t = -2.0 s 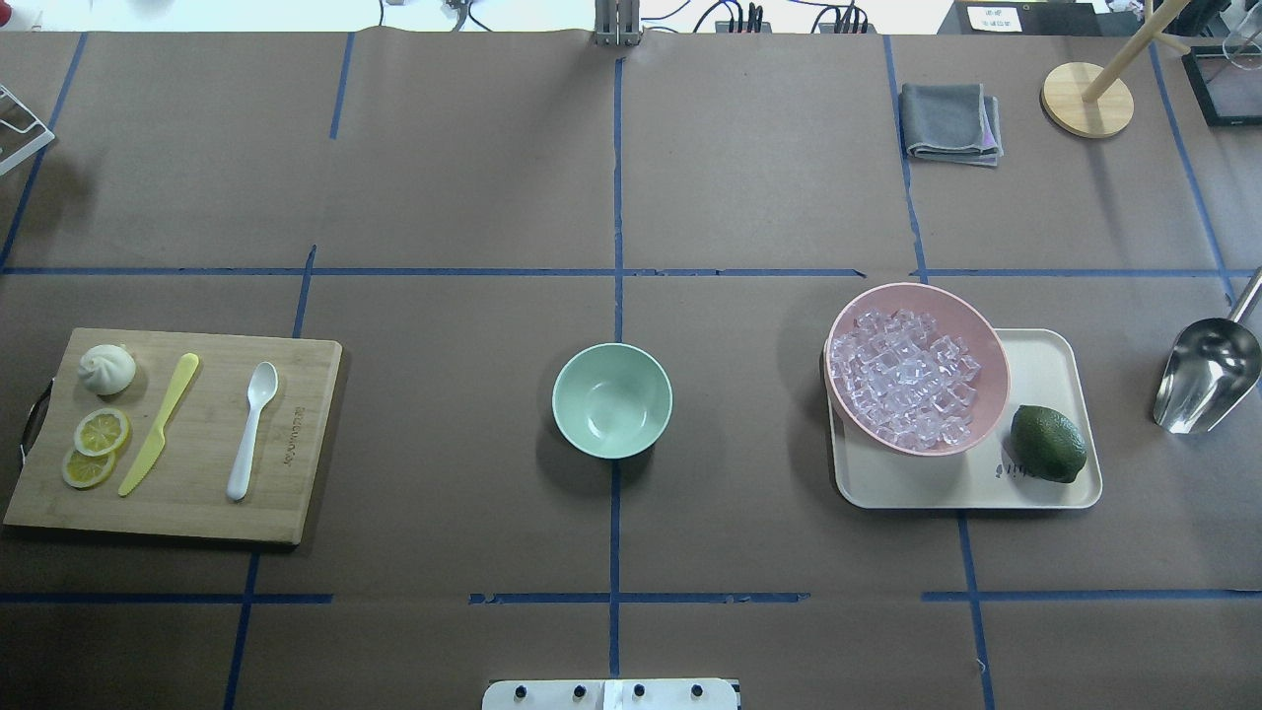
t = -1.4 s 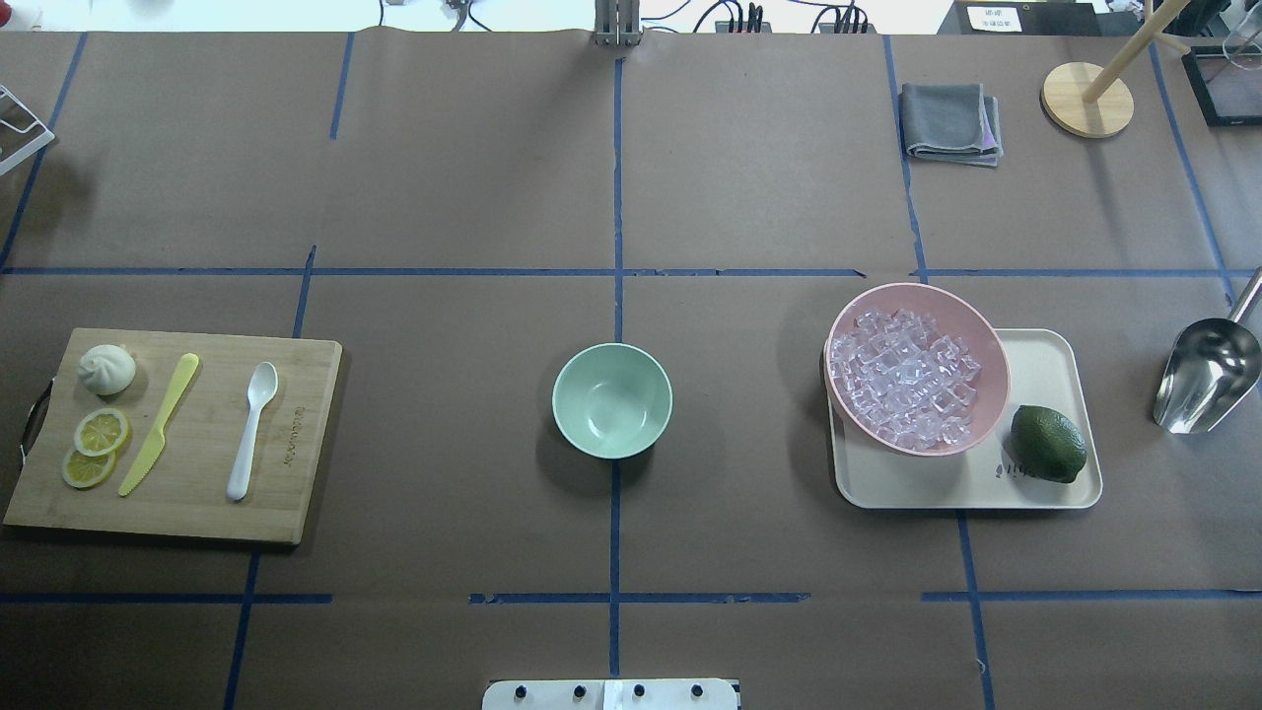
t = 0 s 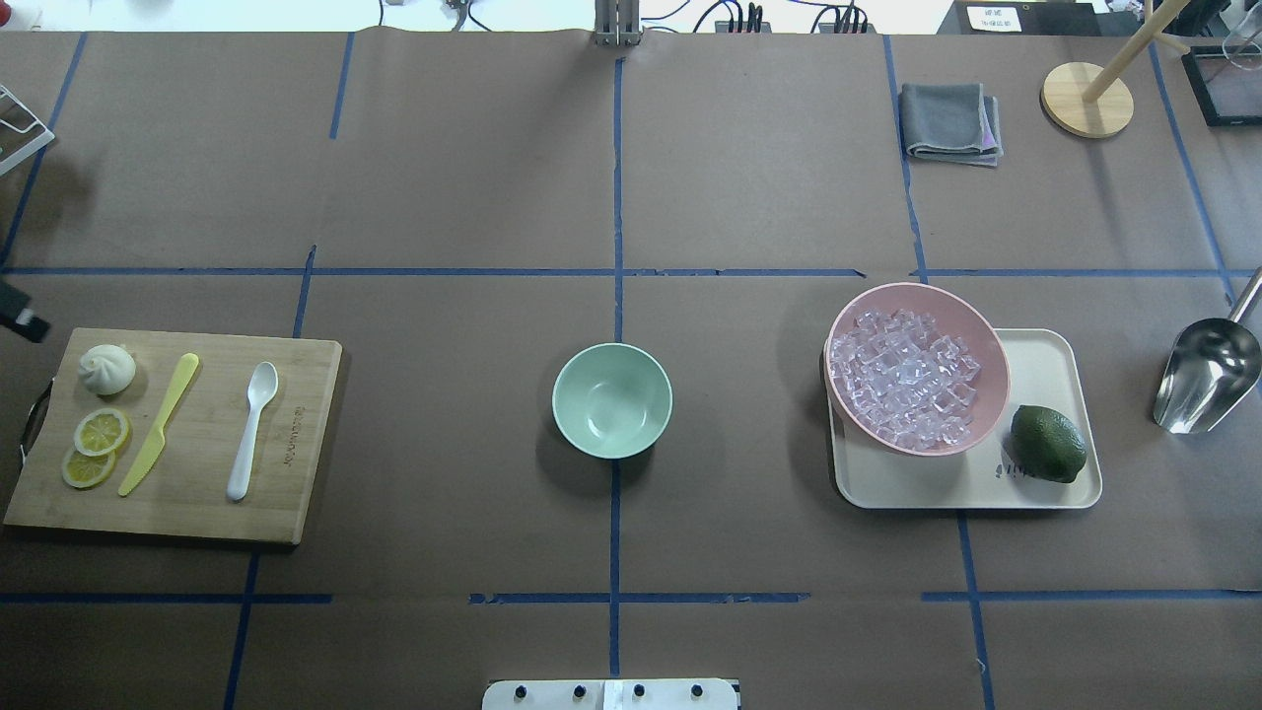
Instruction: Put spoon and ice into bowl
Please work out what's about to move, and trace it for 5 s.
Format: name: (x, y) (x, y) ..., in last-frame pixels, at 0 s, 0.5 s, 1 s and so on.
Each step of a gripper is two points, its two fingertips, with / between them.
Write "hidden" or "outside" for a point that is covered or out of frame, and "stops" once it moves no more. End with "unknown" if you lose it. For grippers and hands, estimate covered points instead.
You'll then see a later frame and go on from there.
white plastic spoon: (252, 428) (252, 428) (252, 428) (252, 428) (253, 428) (258, 426) (392, 413) (534, 399) (596, 412) (605, 424) (603, 426)
robot's left gripper: outside/(39, 339) (134, 379)/(208, 388) (211, 414)/(281, 423) (229, 430)/(291, 436) (244, 434)/(275, 437) (255, 432)/(268, 434) (352, 397)/(364, 397) (532, 397)/(545, 397) (593, 421)/(607, 421) (582, 421)/(626, 421) (484, 382)/(554, 380)
robot's right gripper: outside outside outside outside outside outside outside outside outside outside (1216, 307)/outside

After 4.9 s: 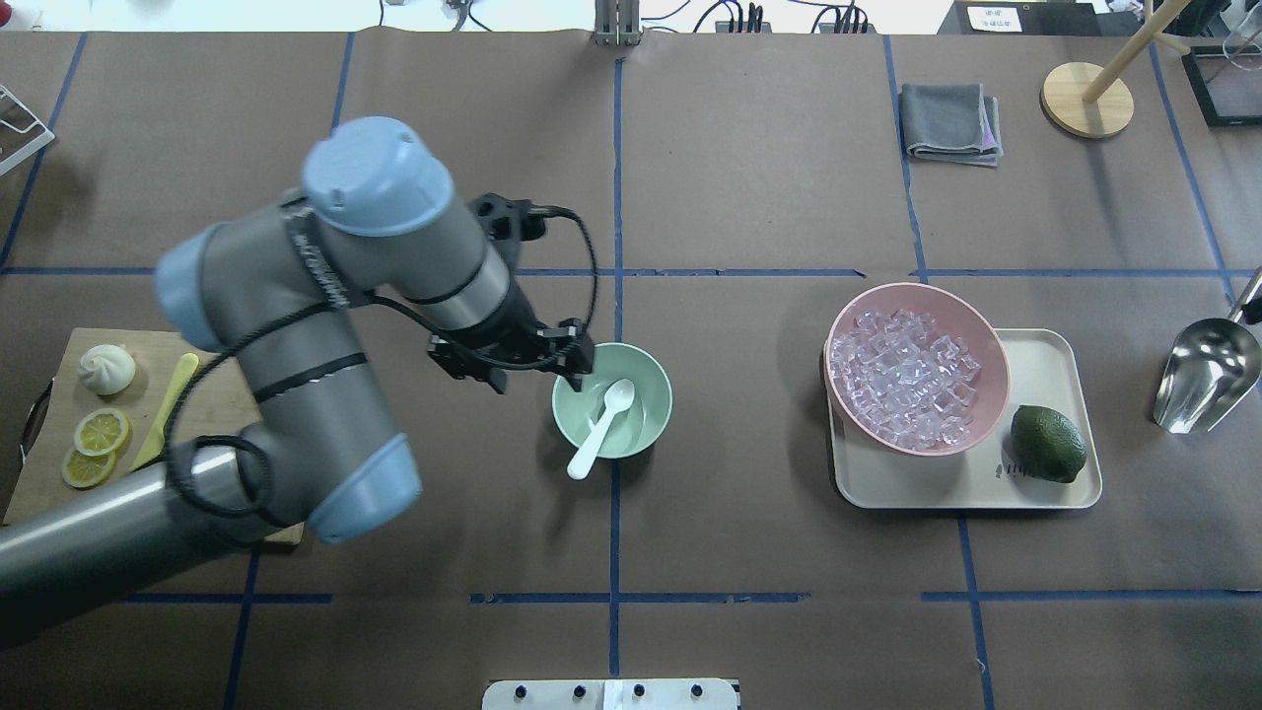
clear ice cube: (905, 371) (905, 371) (905, 371) (905, 371) (905, 371) (905, 371) (862, 363) (709, 361) (654, 371) (619, 391) (615, 400)
robot's left gripper: (509, 388)/(579, 386) (406, 385)/(475, 383) (369, 388)/(439, 389) (367, 390)/(437, 390) (366, 390)/(436, 391) (366, 390)/(436, 390) (361, 380)/(432, 379) (345, 372)/(418, 370) (344, 375)/(418, 373) (334, 373)/(409, 371) (260, 369)/(335, 372)
robot's right gripper: (1248, 319)/outside (999, 306)/(1076, 320) (885, 335)/(959, 350) (870, 348)/(944, 362) (874, 359)/(934, 369) (892, 366)/(912, 370) (852, 356)/(869, 359) (703, 352)/(721, 359) (634, 361)/(652, 368) (613, 364)/(656, 380) (692, 334)/(766, 364)

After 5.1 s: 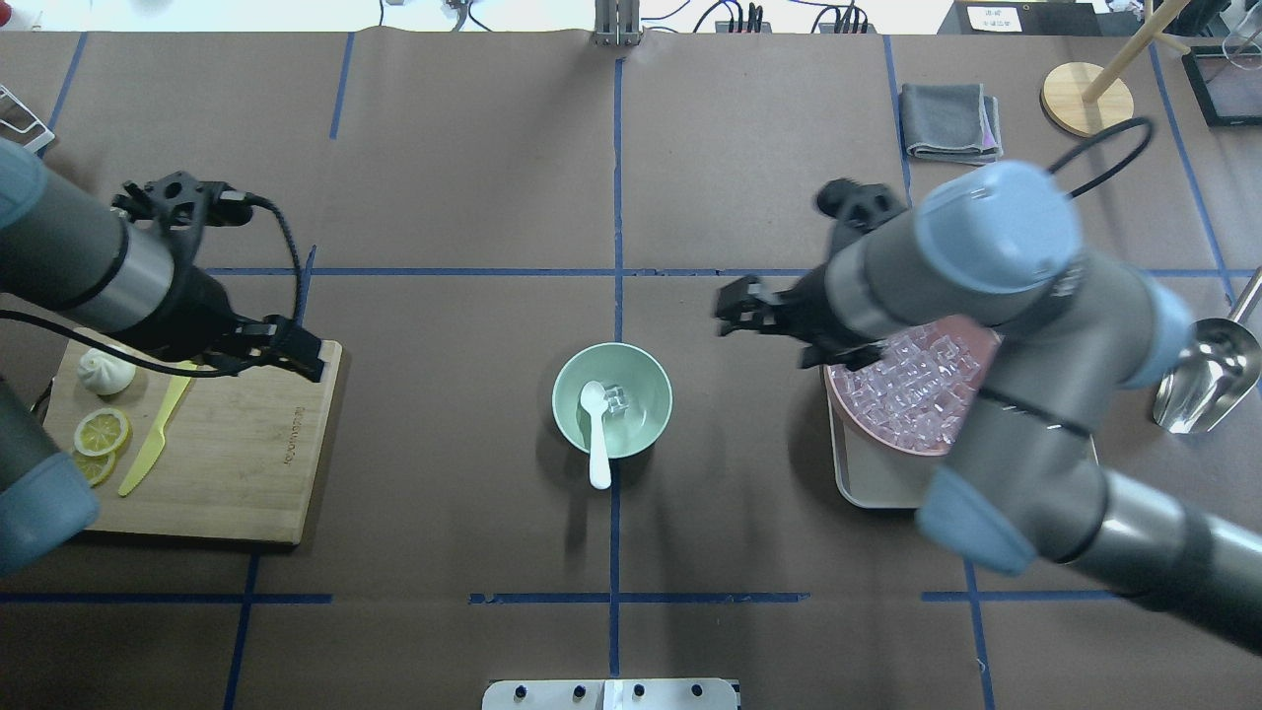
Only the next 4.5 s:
robot's left gripper: (246, 368)/(321, 373) (102, 347)/(175, 368) outside/(7, 331) outside outside outside outside outside outside outside
robot's right gripper: (720, 332)/(794, 361) (1021, 338)/(1097, 347) outside outside outside outside outside stops

